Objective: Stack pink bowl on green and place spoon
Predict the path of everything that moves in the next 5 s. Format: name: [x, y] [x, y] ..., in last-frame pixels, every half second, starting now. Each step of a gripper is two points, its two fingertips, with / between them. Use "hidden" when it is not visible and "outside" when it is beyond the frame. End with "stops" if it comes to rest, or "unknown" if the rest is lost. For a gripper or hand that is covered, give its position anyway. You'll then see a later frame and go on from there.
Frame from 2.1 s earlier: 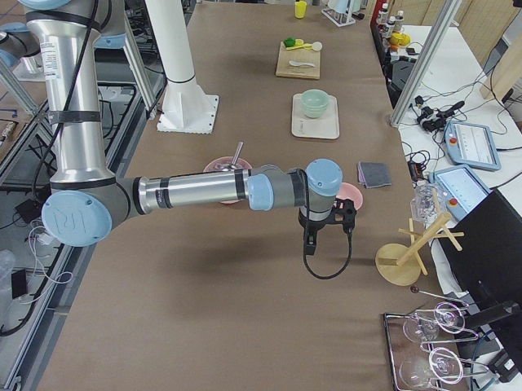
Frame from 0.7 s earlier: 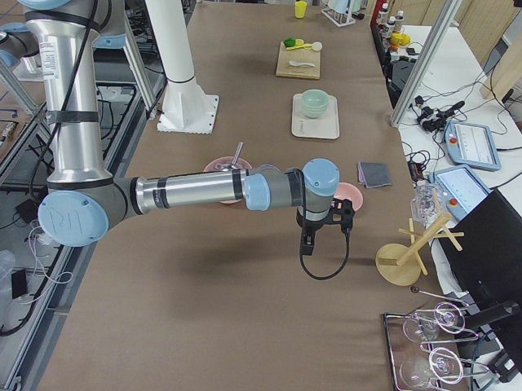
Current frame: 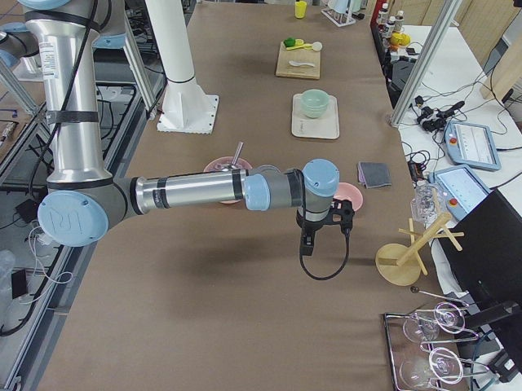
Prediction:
small pink bowl: [345, 198] [345, 198] [345, 198] [345, 198] [345, 198] [345, 198] [345, 198] [345, 198] [350, 190] [358, 178] [366, 166]
robot's left gripper: outside/[296, 2] outside/[296, 2] outside/[297, 1] outside/[299, 0] outside outside outside/[314, 4] outside/[314, 5] outside/[314, 5] [314, 1]/[315, 7] [316, 20]/[318, 25]
robot's right gripper: [307, 223]/[306, 250] [308, 221]/[307, 248] [310, 218]/[309, 245] [311, 216]/[311, 243] [328, 201]/[330, 228] [350, 184]/[351, 207] [348, 197]/[349, 218] [343, 202]/[344, 222] [341, 211]/[341, 216] [348, 199]/[348, 200] [361, 177]/[361, 178]

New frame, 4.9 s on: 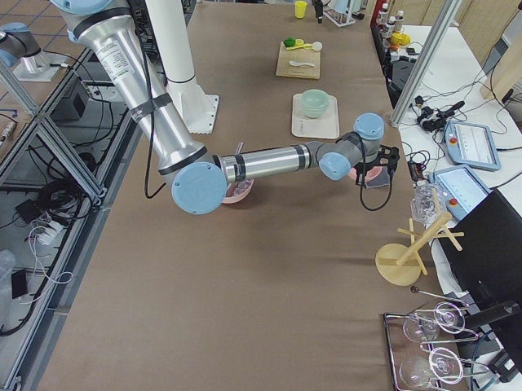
small pink bowl: [365, 168] [373, 152] [372, 140] [371, 128] [368, 124] [364, 122] [362, 120] [362, 120] [362, 114] [354, 102] [339, 87]
white spoon: [301, 64] [301, 64] [301, 64] [301, 64] [301, 64] [301, 64] [301, 64] [301, 64] [305, 56] [309, 47] [312, 42]
robot's left gripper: [316, 17]/[318, 22] [314, 35]/[317, 42] [304, 51]/[306, 61] [305, 58]/[306, 66] [305, 59]/[305, 67] [304, 60]/[304, 67] [304, 61]/[303, 67] [304, 64]/[304, 67] [305, 62]/[305, 63] [313, 45]/[313, 46] [315, 42]/[315, 43]
robot's right gripper: [360, 180]/[360, 181] [367, 164]/[367, 165] [369, 152]/[369, 153] [365, 141]/[365, 142] [360, 135]/[359, 136] [356, 133]/[356, 134] [355, 132]/[355, 133] [355, 132]/[355, 133] [355, 128]/[355, 129] [355, 113]/[355, 114] [340, 96]/[340, 97]

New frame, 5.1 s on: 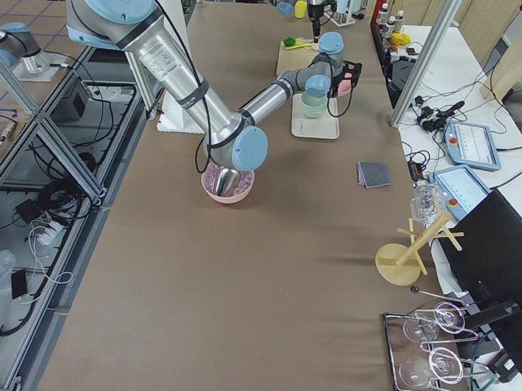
small pink bowl: [337, 85] [329, 88] [321, 91] [319, 93] [317, 95] stops
white spoon: [312, 41] [314, 40] [315, 40] [315, 41] [315, 42] [315, 42] [316, 46] [318, 50] [319, 56] [321, 82] [322, 90]
robot's left gripper: [315, 42]/[315, 43] [315, 43]/[316, 44] [316, 43]/[316, 44] [316, 43]/[316, 45] [316, 44]/[316, 45] [316, 44]/[316, 45] [316, 44]/[316, 45] [321, 46]/[321, 47] [323, 62]/[323, 63] [325, 83]/[325, 84] [325, 87]/[325, 88]
robot's right gripper: [337, 95]/[336, 95] [324, 97]/[323, 98] [319, 99]/[318, 100] [315, 100]/[315, 101] [314, 101]/[314, 101] [314, 101]/[313, 102] [315, 96]/[314, 105] [329, 90]/[326, 107] [342, 106]/[341, 125] [347, 126]/[348, 146] [349, 130]/[350, 151]

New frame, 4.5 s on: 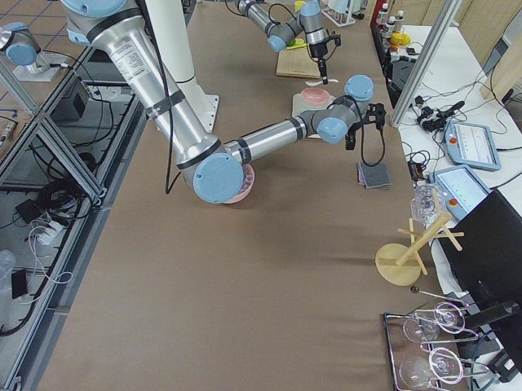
white spoon: [321, 82] [322, 90] [324, 96] stops
robot's left gripper: [325, 83]/[325, 84] [325, 87]/[325, 88] [325, 85]/[325, 88] [321, 75]/[321, 80] [321, 39]/[320, 47] [320, 5]/[318, 15] [306, 2]/[307, 12] outside/[300, 2] outside stops
robot's right gripper: [347, 126]/[348, 146] [349, 130]/[350, 151] [348, 132]/[349, 154] [357, 150]/[359, 171] [362, 188]/[371, 209] [342, 218]/[351, 243] [325, 238]/[330, 265] [324, 239]/[328, 266] [328, 238]/[331, 265] [328, 237]/[330, 264] [329, 234]/[331, 261]

